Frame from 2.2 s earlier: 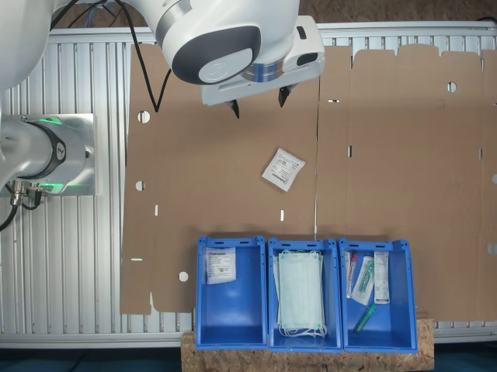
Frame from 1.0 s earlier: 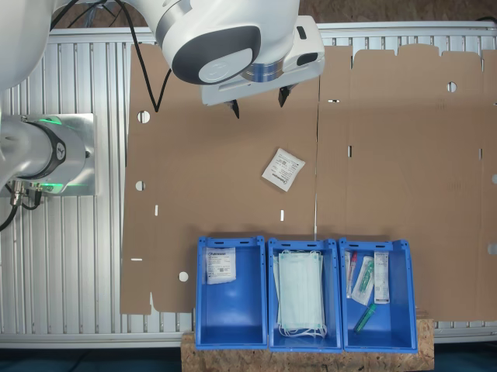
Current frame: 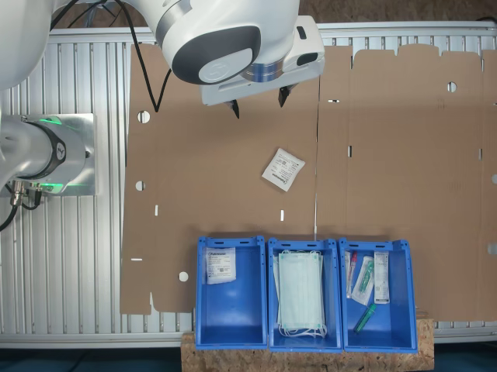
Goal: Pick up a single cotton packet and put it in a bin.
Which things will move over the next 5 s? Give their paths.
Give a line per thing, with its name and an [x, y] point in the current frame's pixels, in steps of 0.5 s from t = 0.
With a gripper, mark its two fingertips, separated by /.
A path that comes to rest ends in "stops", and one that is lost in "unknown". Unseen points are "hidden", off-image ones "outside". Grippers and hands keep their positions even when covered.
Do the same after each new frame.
gripper: [281, 105]/[239, 115] [281, 105]/[239, 115] [281, 105]/[239, 115] [281, 105]/[239, 115] [281, 105]/[239, 115] [291, 117]/[249, 124] [311, 139]/[270, 142] [303, 152]/[266, 153] [310, 151]/[273, 152] [313, 150]/[277, 151] [309, 155]/[275, 155]

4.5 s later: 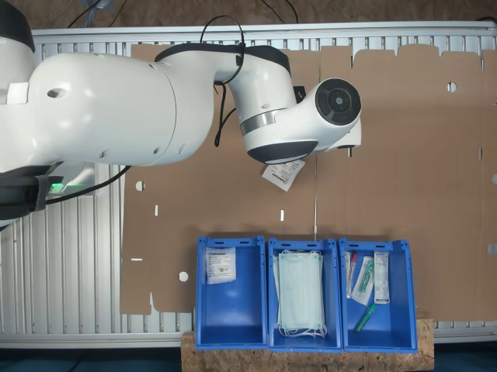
gripper: [313, 150]/[277, 151] [309, 155]/[275, 155] [307, 166]/[273, 165] [301, 172]/[268, 171] [299, 171]/[267, 170] [299, 171]/[267, 169] [300, 171]/[268, 169] [299, 170]/[267, 169] [299, 170]/[267, 169] [299, 170]/[267, 169] [291, 170]/[274, 169]

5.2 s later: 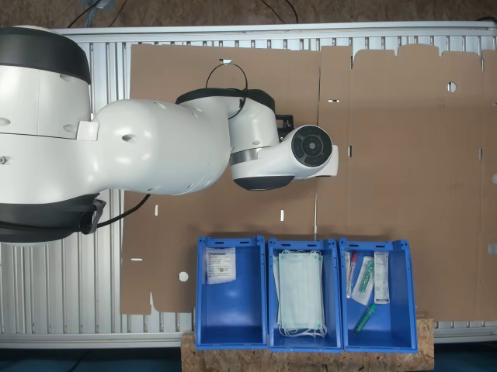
gripper: [288, 170]/[278, 169] [285, 170]/[279, 169] [284, 174]/[278, 174] [289, 198]/[281, 197] [262, 234]/[254, 232] [235, 277]/[228, 273] [227, 286]/[220, 282] [228, 284]/[221, 281] [228, 284]/[221, 280] [230, 284]/[223, 281] [240, 289]/[214, 278]

